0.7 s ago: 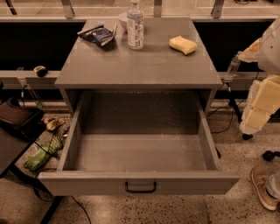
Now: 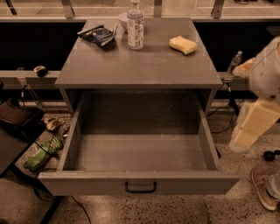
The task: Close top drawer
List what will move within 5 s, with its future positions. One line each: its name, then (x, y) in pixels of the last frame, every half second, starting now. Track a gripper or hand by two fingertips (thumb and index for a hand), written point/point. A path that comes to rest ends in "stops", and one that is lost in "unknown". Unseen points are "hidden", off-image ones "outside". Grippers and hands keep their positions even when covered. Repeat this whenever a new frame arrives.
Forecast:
gray drawer with black handle: (140, 143) (140, 143) (140, 143) (140, 143) (140, 143) (140, 139) (140, 136) (140, 132) (140, 126) (140, 121) (141, 116)
white gripper with yellow fingers: (233, 72)/(234, 149) (209, 119)/(203, 178) (195, 153)/(188, 194) (186, 179)/(182, 204) (178, 206)/(176, 213) (176, 195)/(175, 202) (175, 185)/(173, 191) (173, 176)/(172, 182) (172, 169)/(170, 176) (171, 161)/(169, 167) (170, 150)/(168, 157)

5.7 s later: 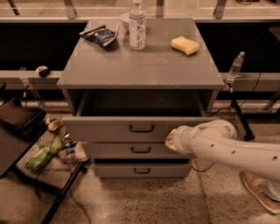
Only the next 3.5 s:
gray drawer with black handle: (141, 110) (140, 109) (140, 106) (140, 104) stops
white gripper with yellow fingers: (168, 137)/(166, 143) (167, 133)/(165, 140) (166, 128)/(163, 135) (166, 124)/(163, 135) (166, 123)/(164, 145) (165, 122)/(164, 149) (164, 122)/(162, 140) (176, 131)/(174, 142)
human hand: outside (275, 101)/(278, 105) (273, 98)/(278, 101) (270, 94)/(273, 97) (263, 92)/(261, 95) (257, 91)/(253, 94) (255, 92)/(251, 95) (271, 92)/(272, 95)

